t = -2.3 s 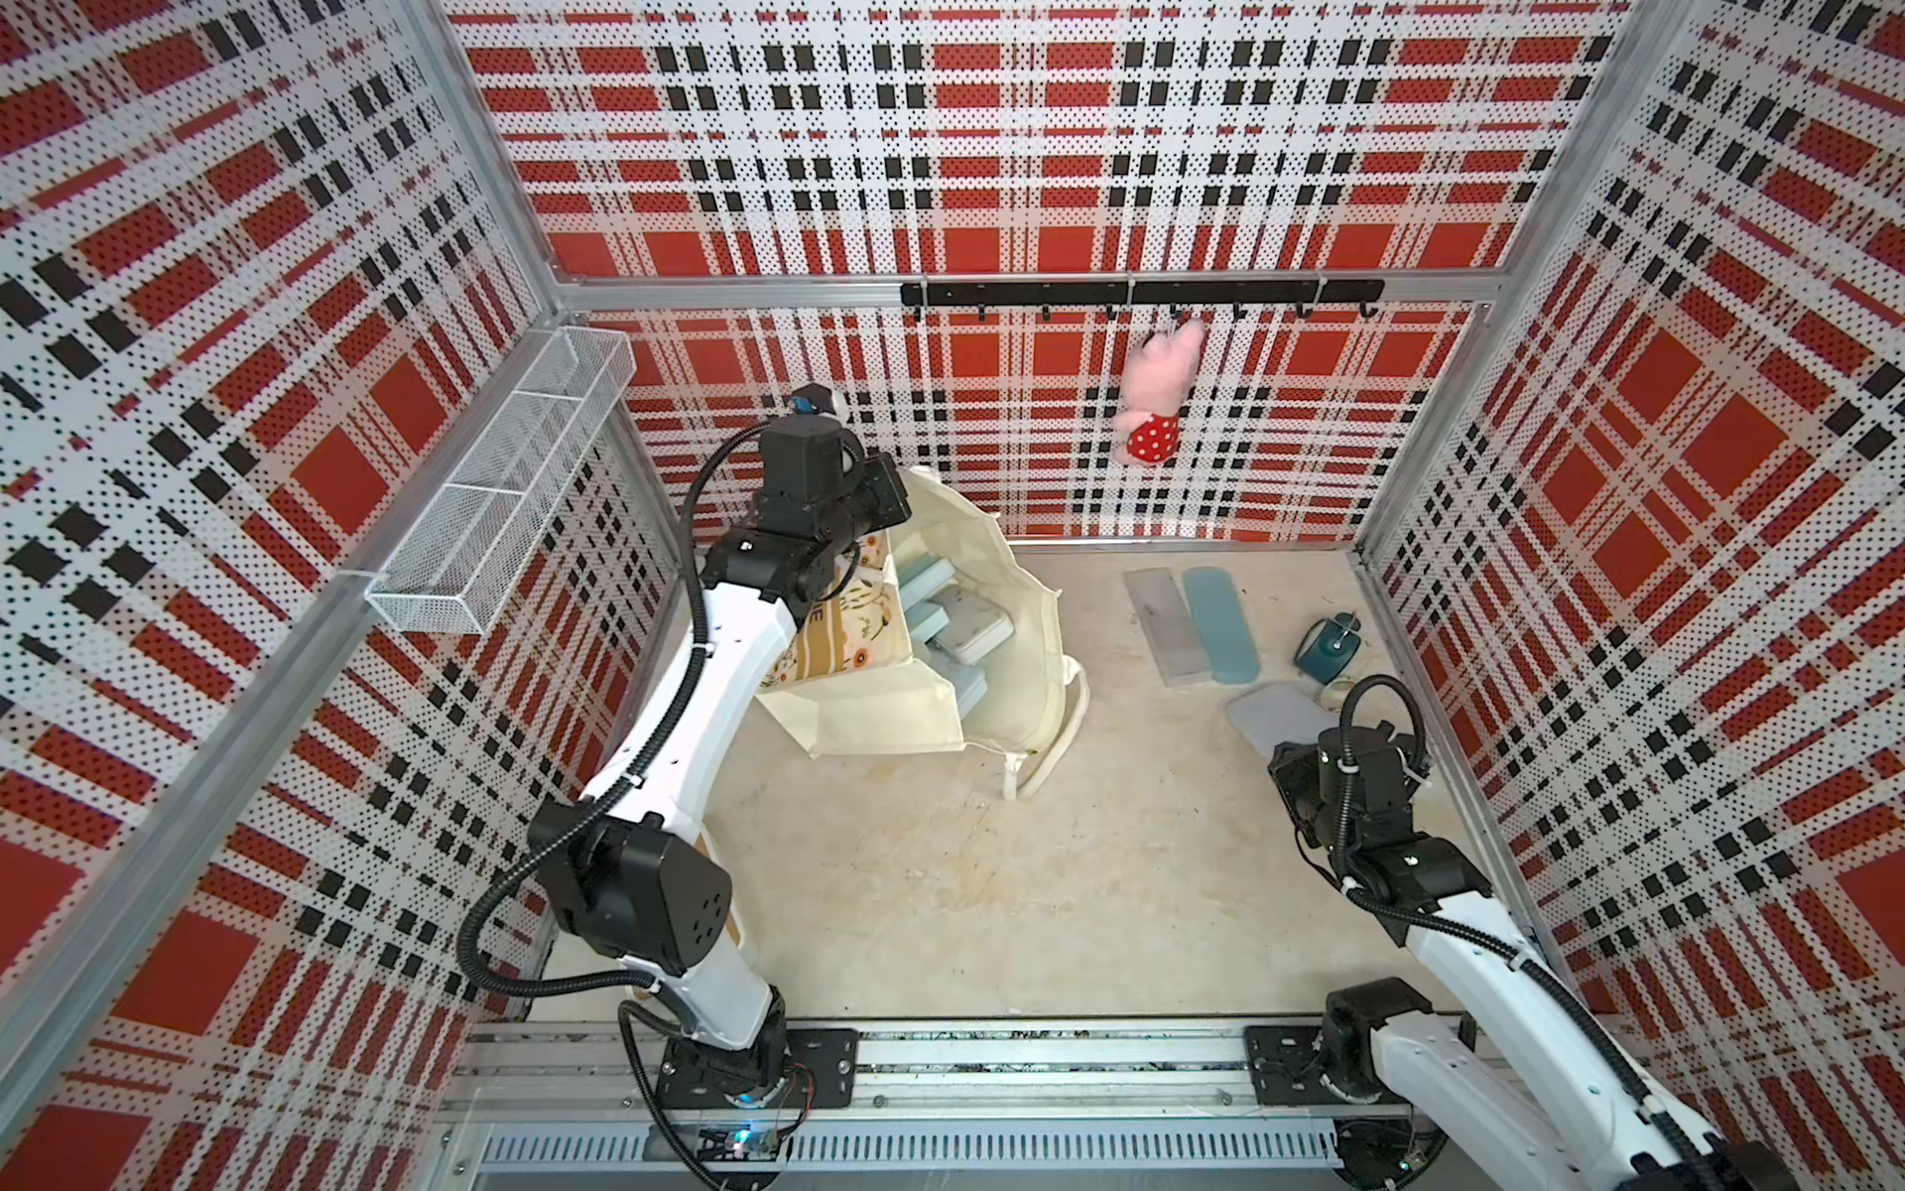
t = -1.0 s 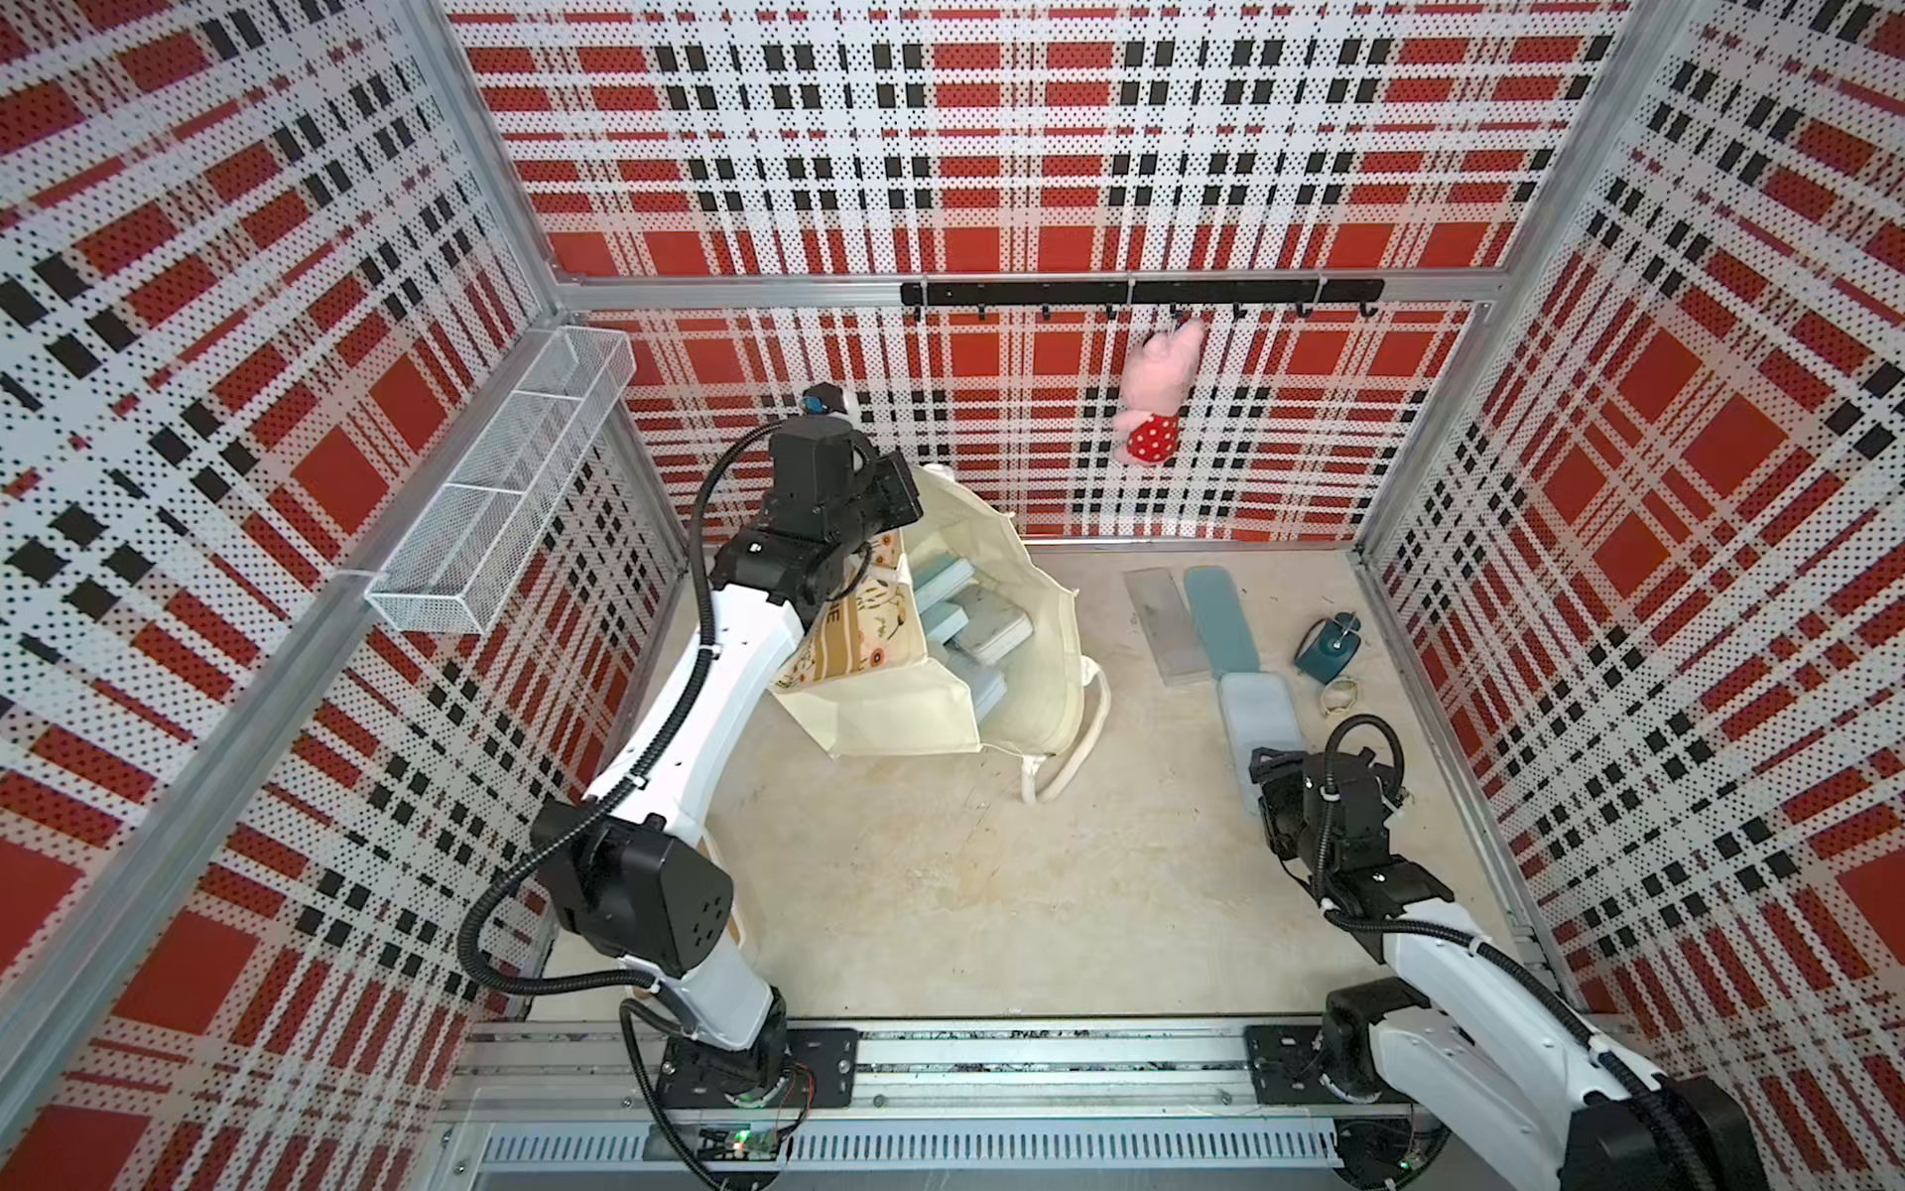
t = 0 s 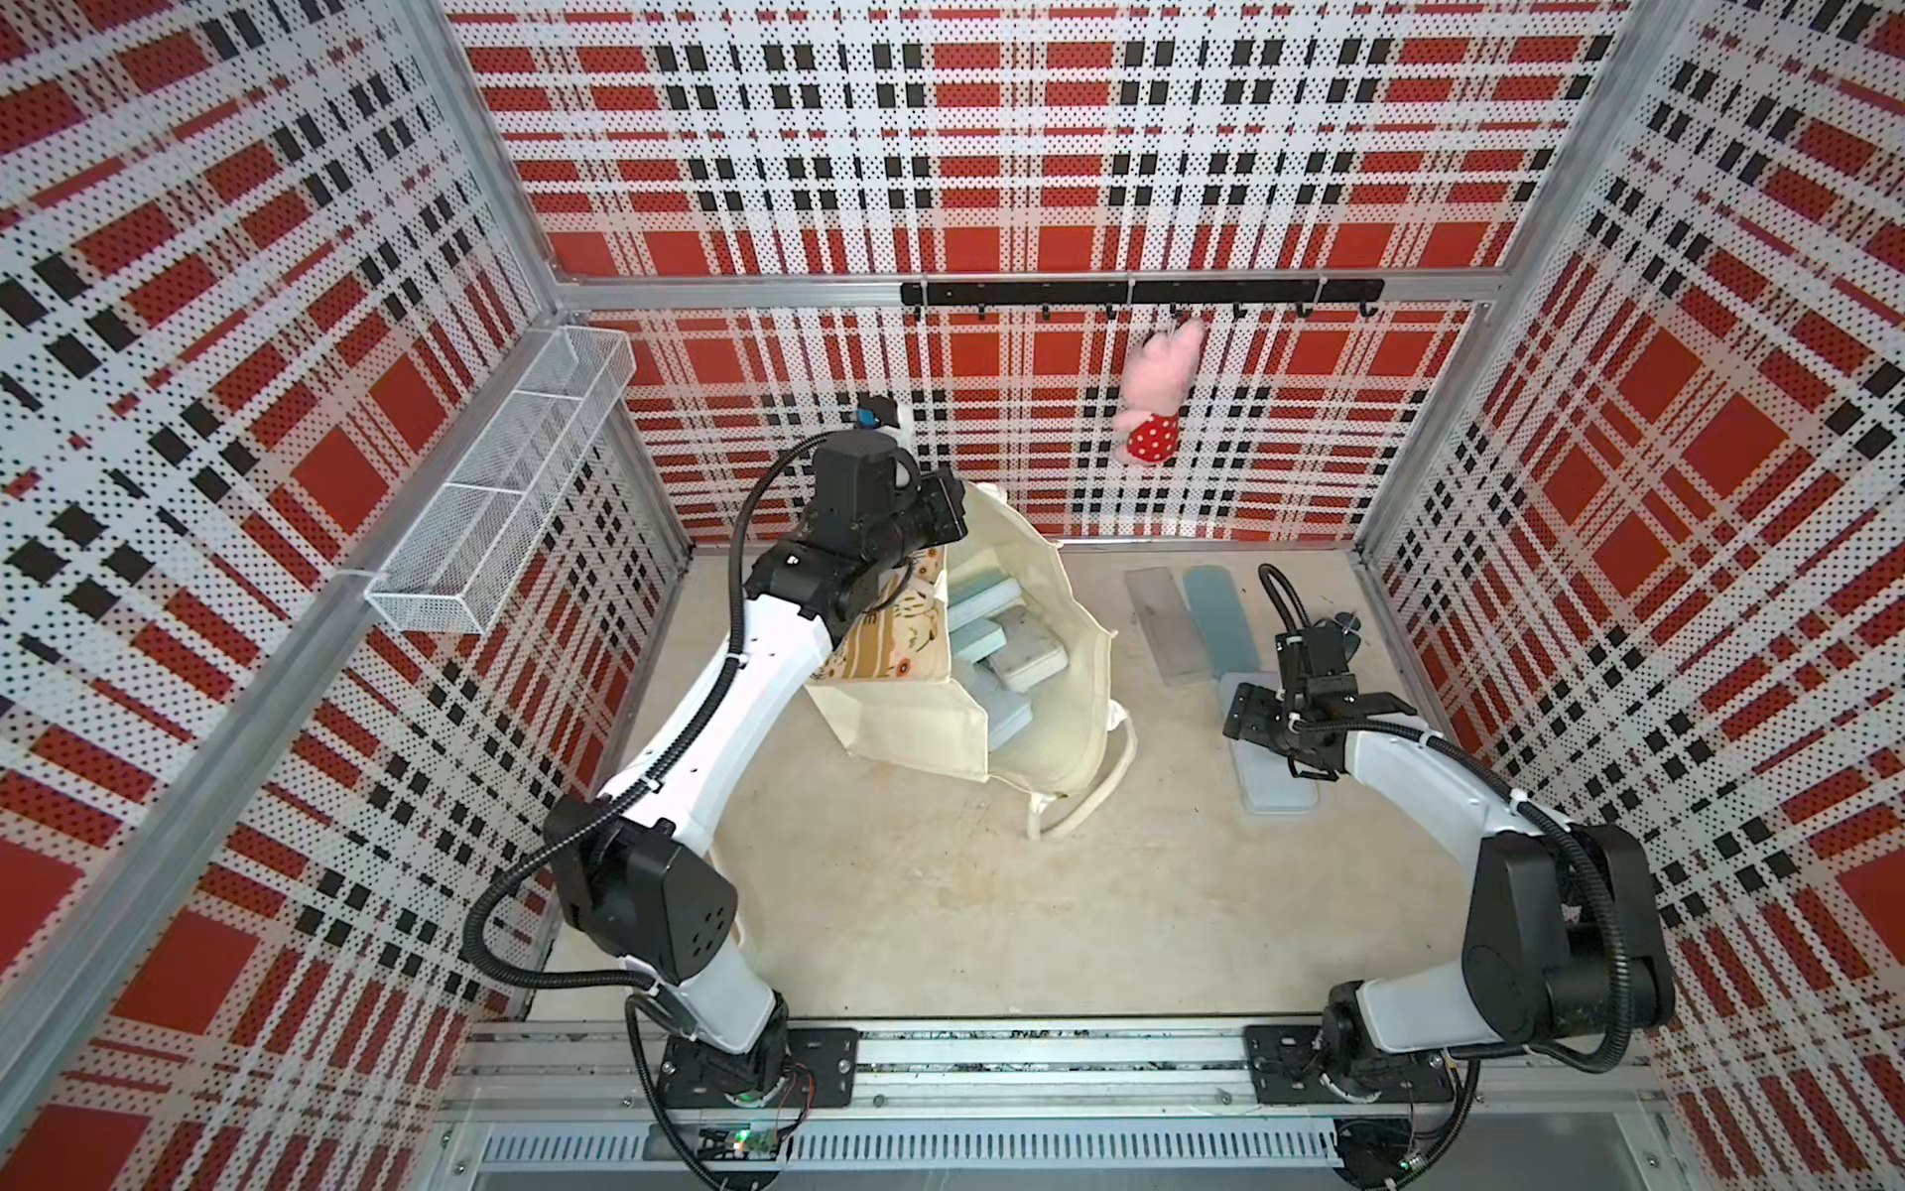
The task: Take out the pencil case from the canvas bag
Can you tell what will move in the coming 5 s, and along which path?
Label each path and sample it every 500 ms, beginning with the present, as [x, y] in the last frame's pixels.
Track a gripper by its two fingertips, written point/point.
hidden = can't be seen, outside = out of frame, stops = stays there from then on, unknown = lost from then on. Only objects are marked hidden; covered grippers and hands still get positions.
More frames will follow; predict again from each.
cream canvas bag: [964, 652] [972, 657] [978, 660] [984, 660] [994, 656] [997, 652] [997, 652] [997, 646] [992, 641] [970, 619] [929, 594]
translucent white pencil case: [1024, 649] [1031, 652] [1038, 654] [1042, 654] [1050, 648] [1055, 641] [1057, 637] [1069, 631] [1083, 629] [1091, 609] [1123, 595]
light aqua pencil case: [967, 646] [975, 649] [983, 651] [992, 648] [1000, 642] [1003, 640] [1003, 641] [1003, 646] [996, 646] [970, 629] [924, 606]
teal green pencil case: [976, 601] [986, 601] [993, 606] [997, 604] [997, 596] [998, 593] [1000, 593] [1000, 595] [990, 595] [967, 576] [923, 557]
robot's left gripper: [960, 487]/[961, 487] [974, 491]/[975, 491] [983, 493]/[984, 493] [987, 494]/[988, 493] [997, 495]/[997, 495] [999, 496]/[999, 496] [998, 498]/[999, 498] [993, 496]/[993, 496] [971, 489]/[972, 489] [938, 467]/[938, 467] [882, 438]/[882, 437]
robot's right gripper: [1235, 716]/[1294, 737] [1138, 664]/[1179, 670] [1024, 695]/[1059, 695] [1028, 667]/[1079, 686] [1037, 650]/[1077, 682] [1043, 643]/[1066, 663] [1050, 643]/[1065, 657] [1066, 644]/[1082, 657] [1088, 649]/[1104, 661] [1107, 646]/[1123, 654] [1140, 638]/[1158, 641]

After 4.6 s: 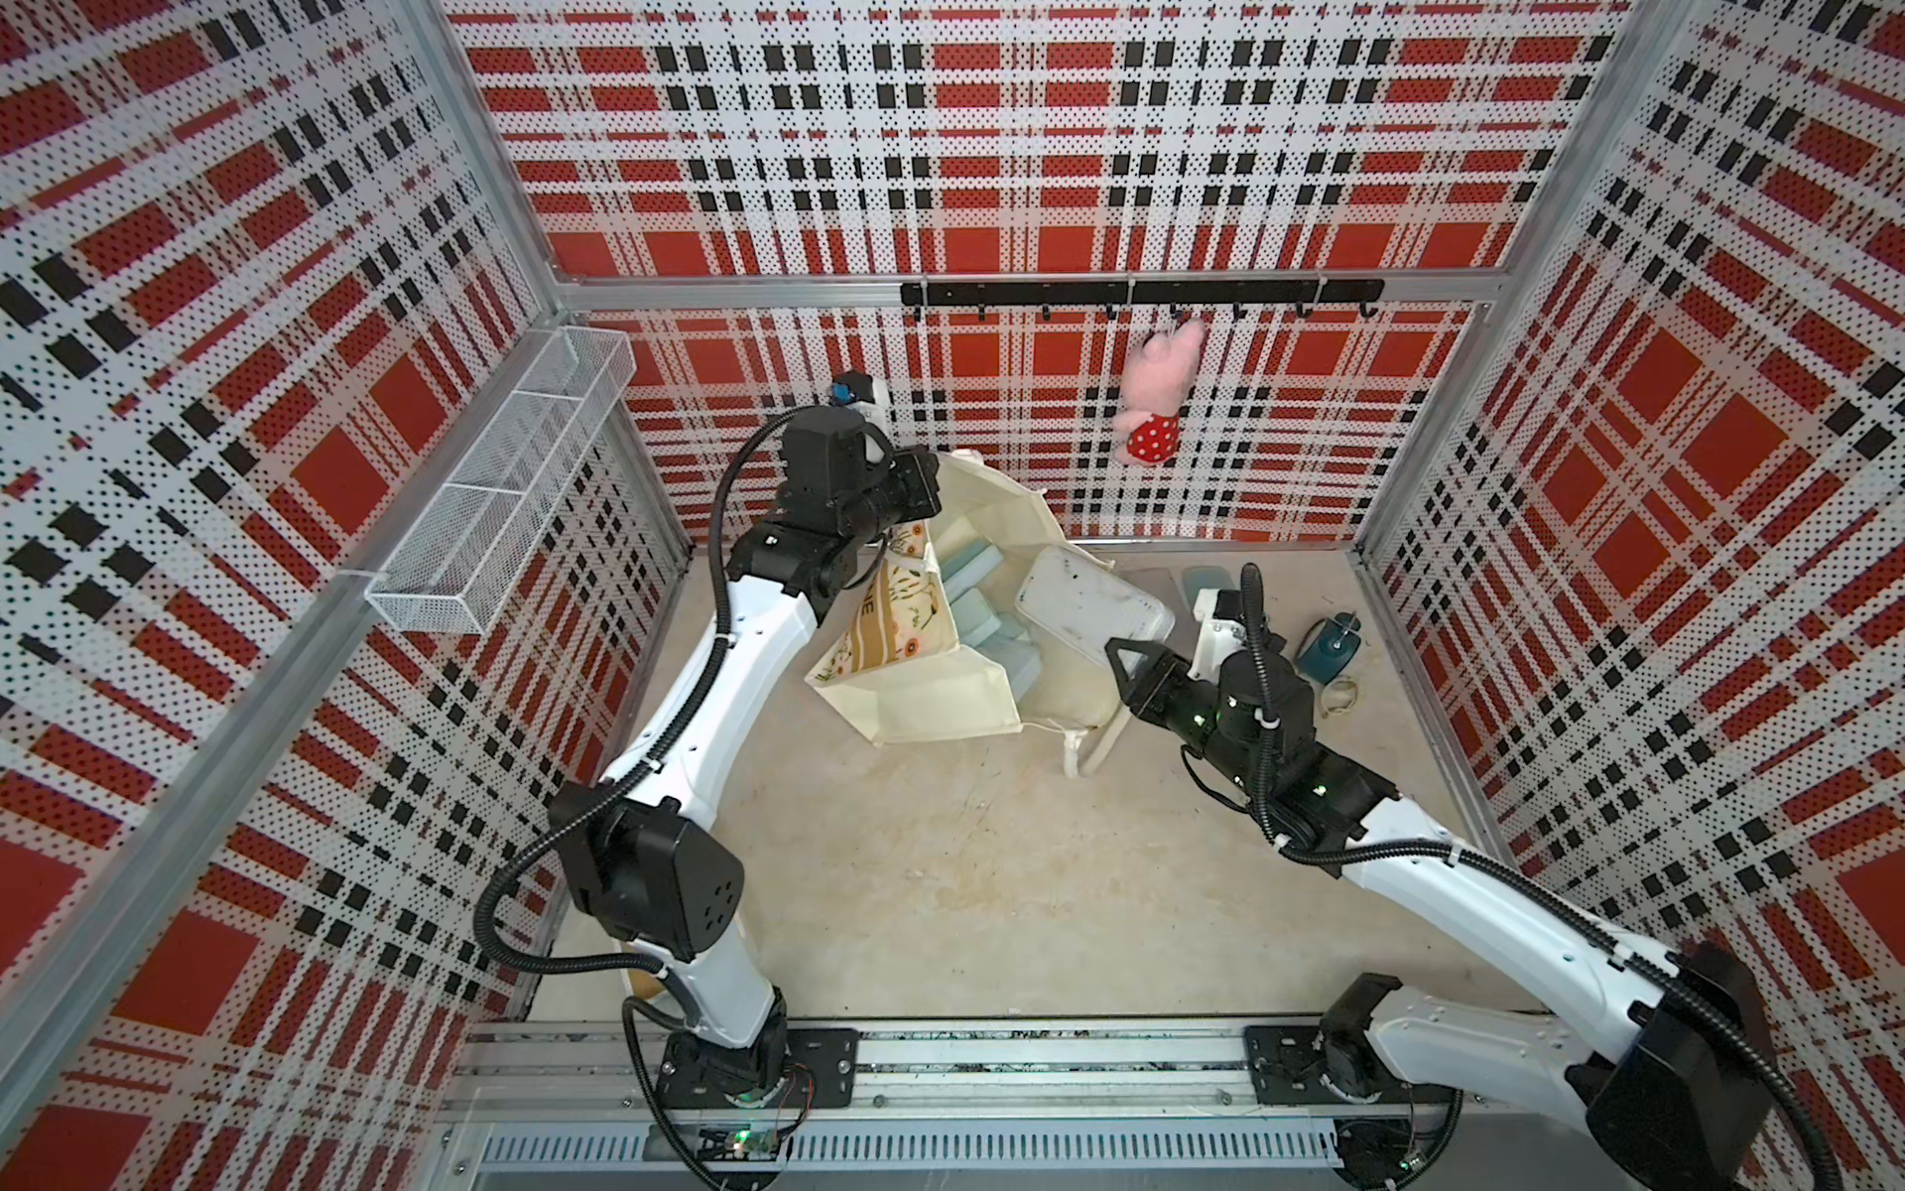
cream canvas bag: [964, 613] [920, 590] [860, 595] [902, 599] [936, 607] [948, 612] [938, 612] [931, 614] [927, 633] [907, 643] [883, 651]
translucent white pencil case: [1092, 604] [1131, 593] [1173, 625] [1202, 679] [1207, 711] [1207, 728] [1204, 736] [1200, 738] stops
light aqua pencil case: [964, 625] [914, 601] [848, 604] [904, 612] [941, 619] [954, 621] [944, 621] [936, 623] [930, 642] [911, 649] [889, 653]
teal green pencil case: [961, 572] [914, 554] [848, 557] [906, 565] [945, 569] [957, 569] [947, 569] [940, 573] [935, 592] [909, 599] [877, 604]
robot's left gripper: [932, 459]/[933, 459] [859, 437]/[860, 436] [826, 442]/[827, 442] [871, 447]/[872, 446] [917, 453]/[917, 453] [916, 447]/[916, 447] [907, 449]/[908, 449] [903, 455]/[904, 455] [900, 477]/[900, 477] [869, 481]/[870, 481] [808, 488]/[808, 488]
robot's right gripper: [1111, 644]/[1127, 652] [1148, 640]/[1166, 643] [1181, 671]/[1203, 675] [1198, 715]/[1217, 727] [1203, 729]/[1216, 749] [1204, 730]/[1213, 753] [1201, 719]/[1210, 754] [1192, 717]/[1204, 766] [1192, 763]/[1210, 814] [1165, 733]/[1207, 760] [1133, 727]/[1176, 728]

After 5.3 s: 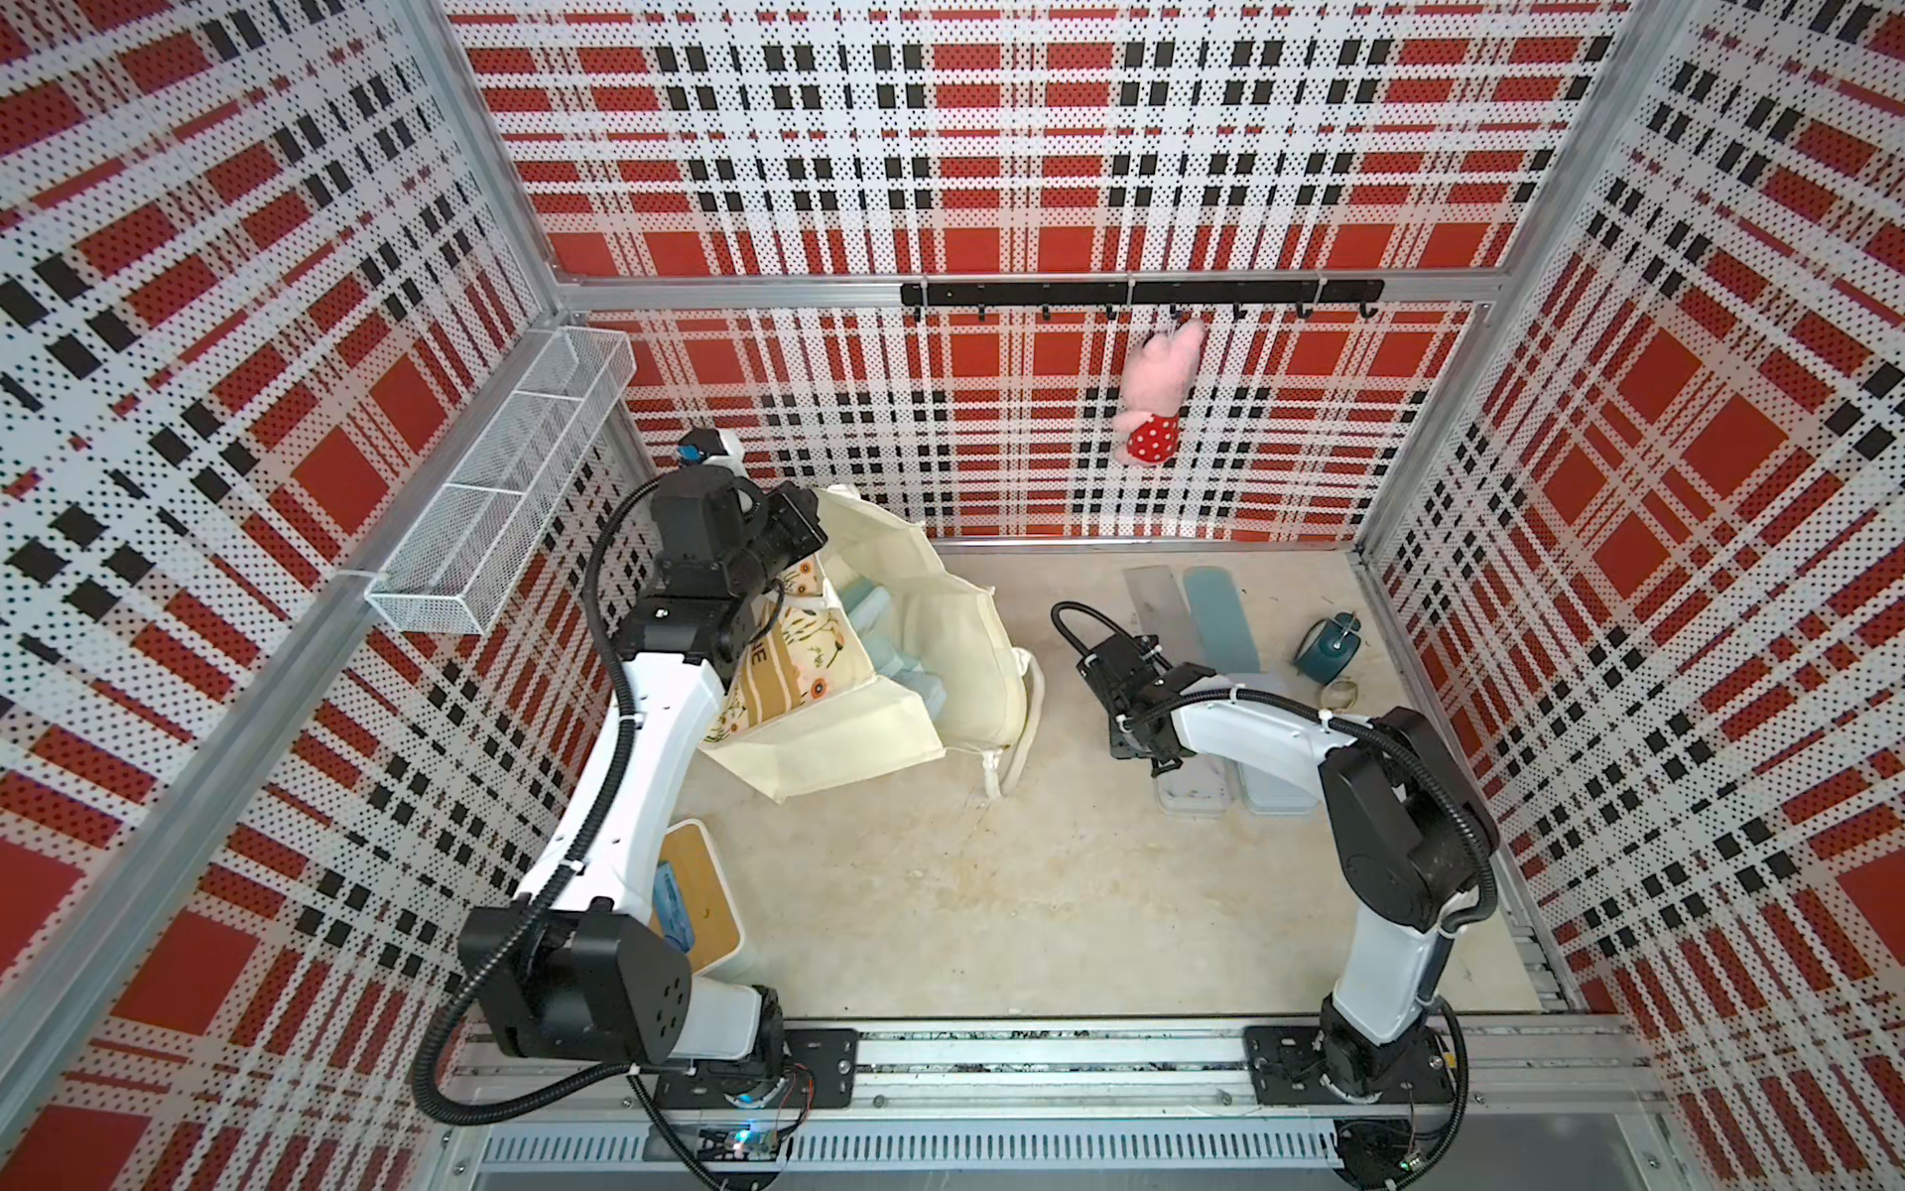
cream canvas bag: [869, 655] [872, 656] [874, 658] [893, 649] [951, 646] [990, 636] [986, 632] [991, 635] [1003, 639] stops
light aqua pencil case: [875, 655] [879, 658] [883, 660] [900, 654] [955, 652] [991, 648] [992, 647] [996, 649] [1007, 649] stops
teal green pencil case: [857, 607] [866, 609] [875, 610] [898, 604] [969, 604] [1012, 598] [1013, 596] [1017, 598] [1028, 598] stops
robot's left gripper: [813, 497]/[813, 496] [819, 498]/[820, 497] [833, 499]/[834, 499] [859, 493]/[860, 493] [946, 486]/[947, 486] [1005, 476]/[1006, 476] [1009, 477]/[1010, 478] [1016, 481]/[1017, 481] [1027, 486]/[1028, 486] stops
robot's right gripper: [1137, 733]/[1176, 732] [1154, 744]/[1187, 741] [1168, 743]/[1200, 740] [1172, 740]/[1216, 737] [1156, 650]/[1207, 658] [1078, 648]/[1120, 641] [1026, 694]/[1058, 687] [1024, 684]/[1057, 686] [1019, 653]/[1064, 672] [1018, 647]/[1061, 678] [1020, 644]/[1046, 667]

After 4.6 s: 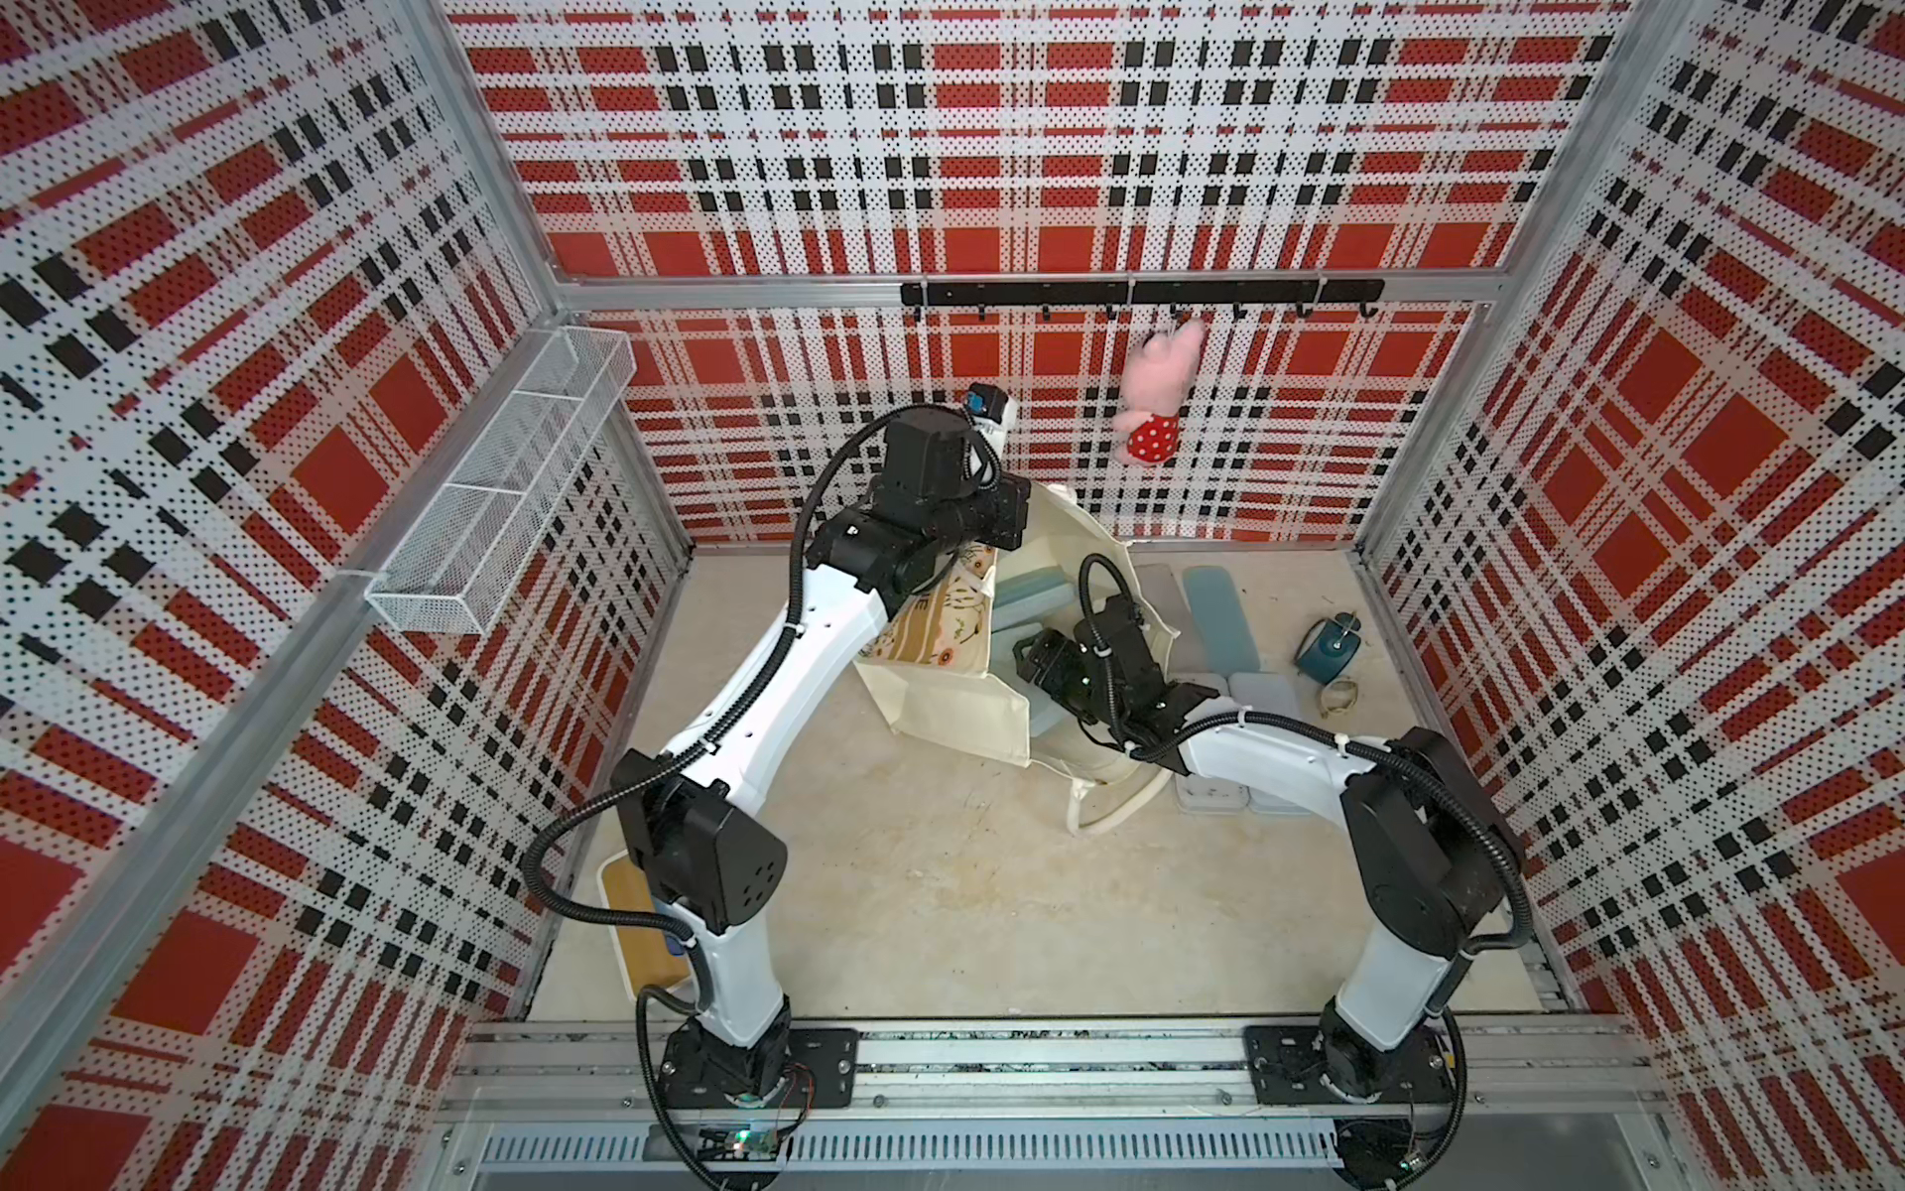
cream canvas bag: [1012, 640] [1018, 640] [1020, 641] [998, 635] [960, 628] [941, 618] [902, 604] [866, 598] stops
light aqua pencil case: [1012, 649] [1015, 649] [1015, 650] [1016, 652] [1030, 646] [1060, 631] [1075, 622] [1131, 590] [1122, 593] [1114, 602] [1106, 615]
teal green pencil case: [1033, 595] [1036, 595] [1032, 598] [1007, 601] [968, 603] [948, 599] [905, 584] [869, 581] stops
robot's left gripper: [1029, 488]/[1030, 488] [1031, 490]/[1031, 490] [1028, 494]/[1029, 494] [985, 473]/[986, 474] [939, 477]/[940, 477] [918, 471]/[919, 471] [862, 457]/[862, 457] [826, 449]/[827, 449] stops
robot's right gripper: [1018, 646]/[1058, 676] [1020, 645]/[1045, 667] [1025, 652]/[1039, 665] [1032, 643]/[1047, 652] [1058, 651]/[1073, 656] [1096, 629]/[1112, 628] [1105, 624]/[1124, 615] [1123, 594]/[1140, 578] [1097, 595]/[1105, 575] [1090, 600]/[1094, 581] [1090, 637]/[1095, 605]

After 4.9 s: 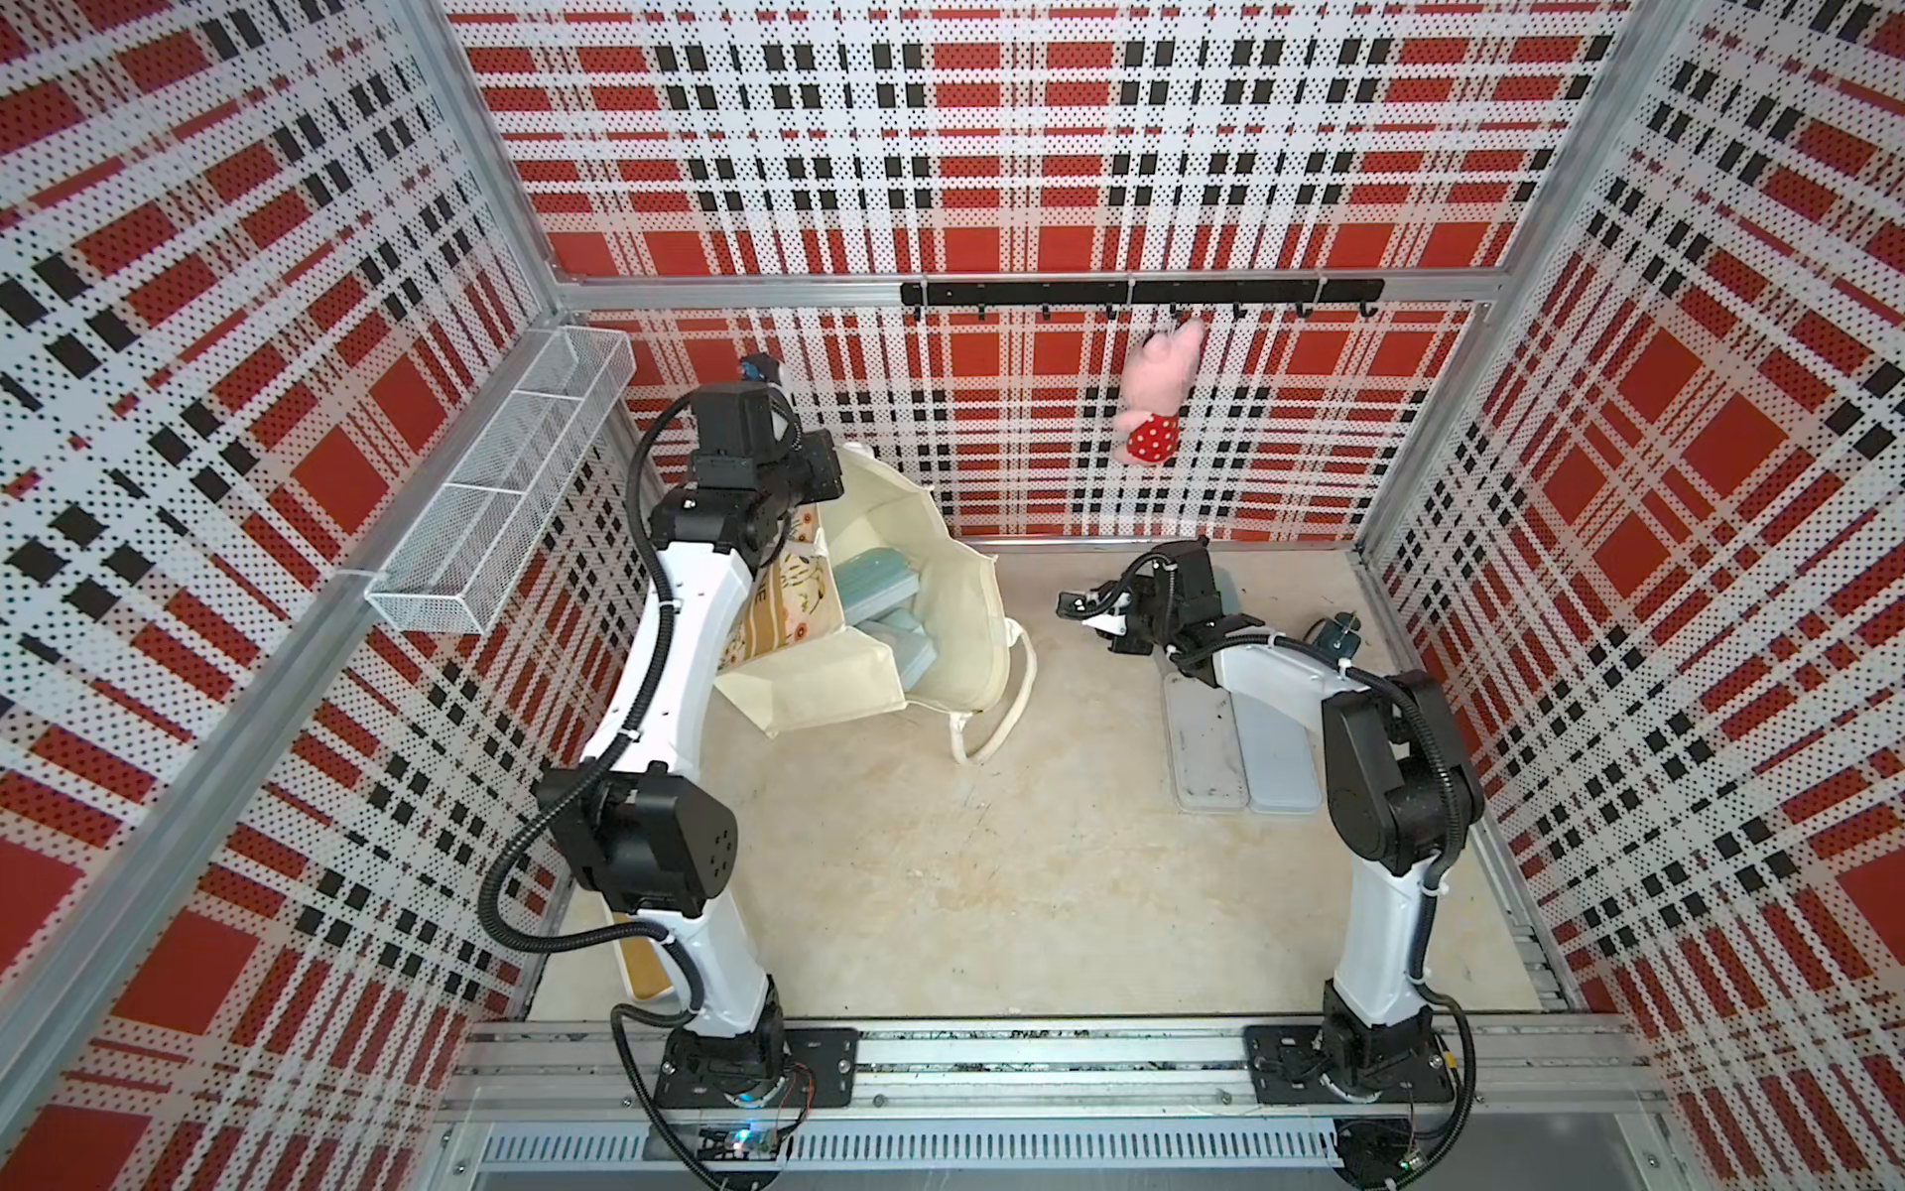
cream canvas bag: [863, 601] [863, 601] [863, 563] [830, 563] [830, 566] [830, 566] [830, 566] [833, 566] [842, 569] [857, 575] [885, 597]
teal green pencil case: [869, 584] [872, 584] [869, 545] [824, 542] [836, 554] [836, 554] [839, 554] [842, 557] [854, 557] [872, 560] [895, 570]
robot's left gripper: [825, 451]/[826, 451] [823, 447]/[824, 447] [805, 416]/[806, 415] [779, 414]/[780, 414] [785, 421]/[786, 420] [788, 422]/[789, 422] [790, 422]/[791, 422] [799, 424]/[800, 424] [817, 425]/[818, 425] [841, 428]/[841, 428] [883, 452]/[884, 452]
robot's right gripper: [1088, 614]/[1092, 593] [1096, 666]/[1108, 622] [1086, 614]/[1127, 597] [1049, 640]/[1086, 632] [1064, 643]/[1098, 636] [1079, 643]/[1111, 637] [1097, 642]/[1128, 634] [1114, 638]/[1145, 632] [1116, 636]/[1147, 634] [1112, 624]/[1158, 622] [1114, 568]/[1163, 567]

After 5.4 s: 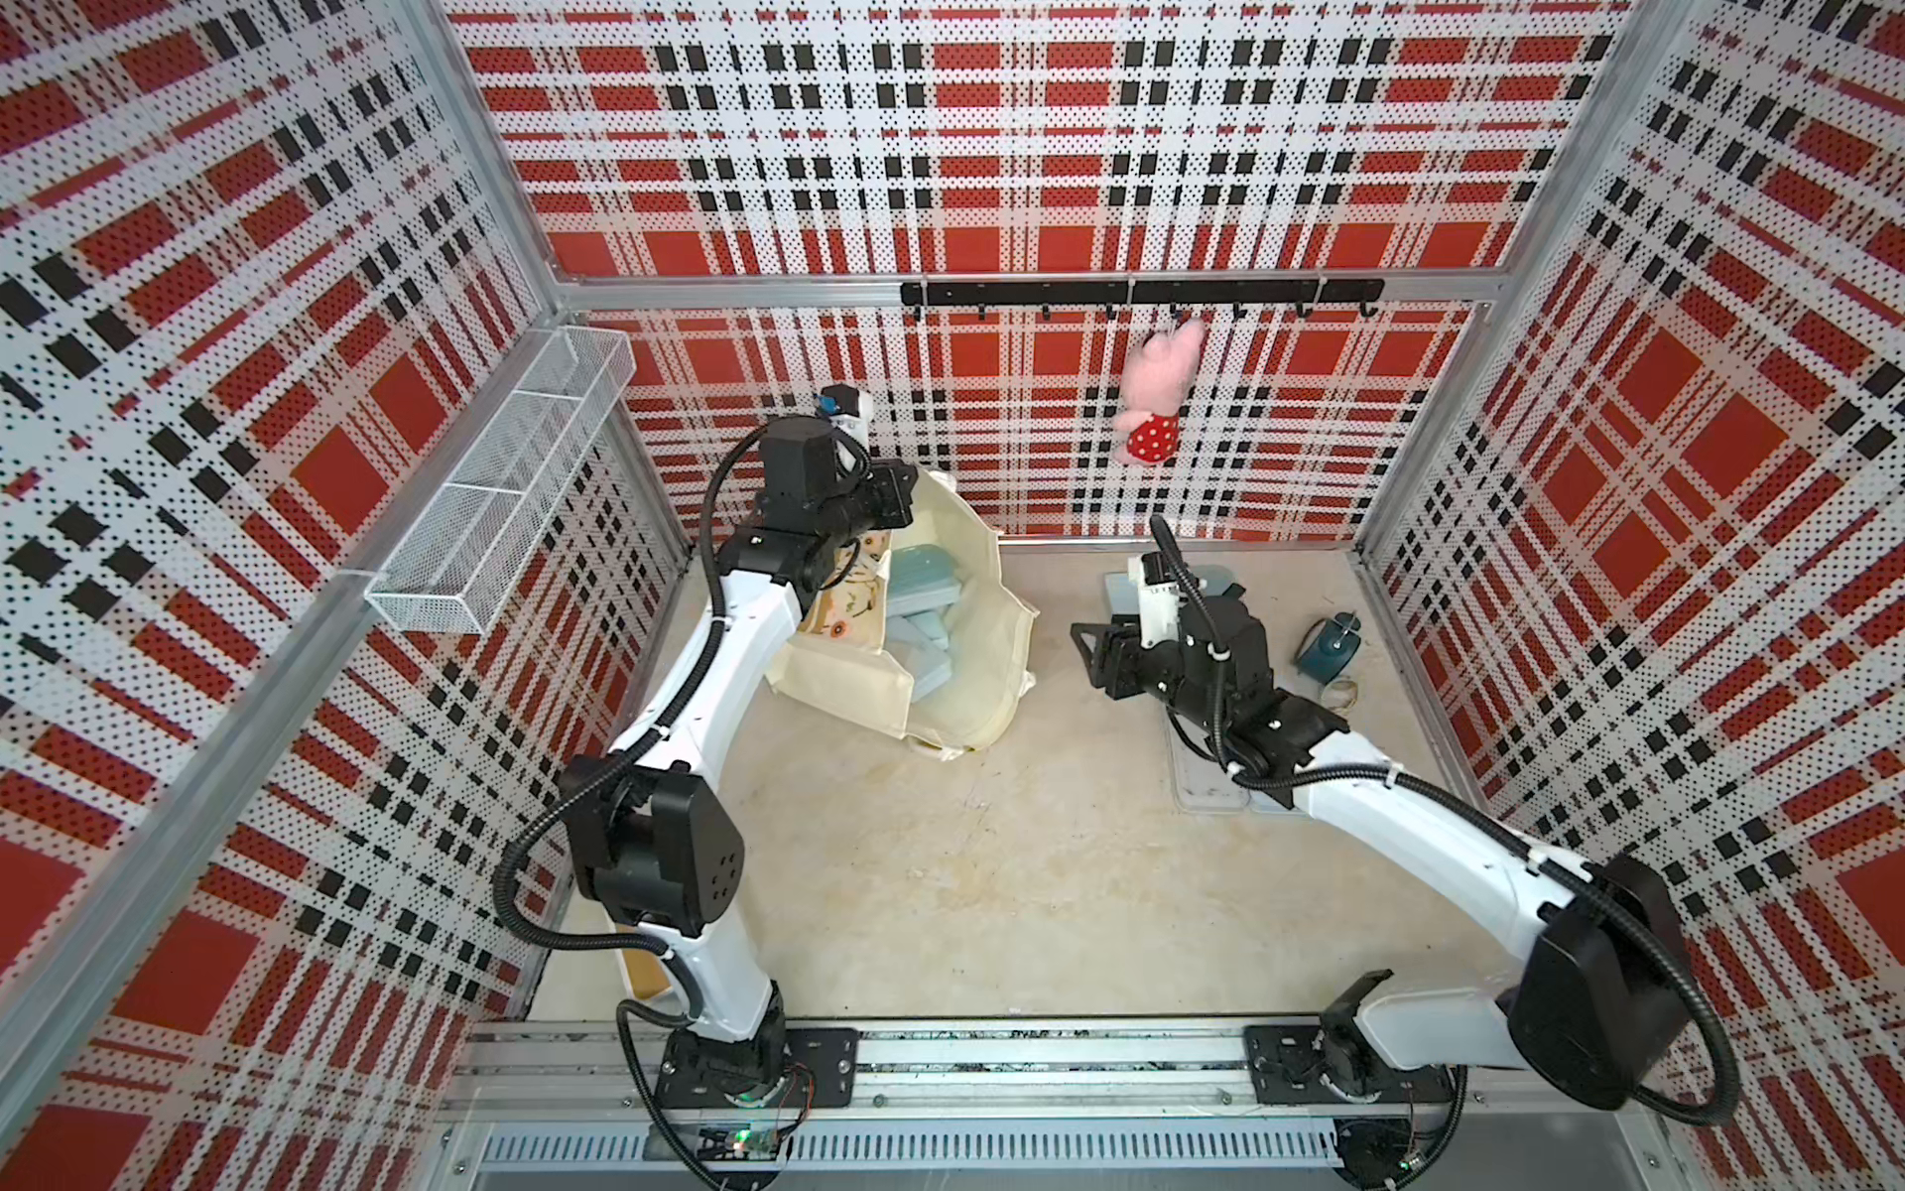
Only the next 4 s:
cream canvas bag: [902, 616] [913, 629] [922, 639] [929, 645] [936, 651] [939, 652] [941, 652] [941, 655] [932, 637]
teal green pencil case: [917, 578] [930, 589] [940, 598] stops
robot's left gripper: [916, 473]/[917, 473] [928, 476]/[928, 476] [932, 488]/[933, 488] [956, 495]/[957, 495] [957, 497]/[958, 497] [957, 496]/[958, 496] [957, 496]/[958, 496] [957, 495]/[957, 496] [937, 486]/[938, 486]
robot's right gripper: [1073, 629]/[1112, 621] [967, 676]/[994, 663] [945, 686]/[969, 685] [913, 678]/[950, 684] [915, 681]/[960, 691] [917, 684]/[957, 696] [919, 686]/[950, 696] [919, 686]/[938, 693] [944, 682]/[960, 685]

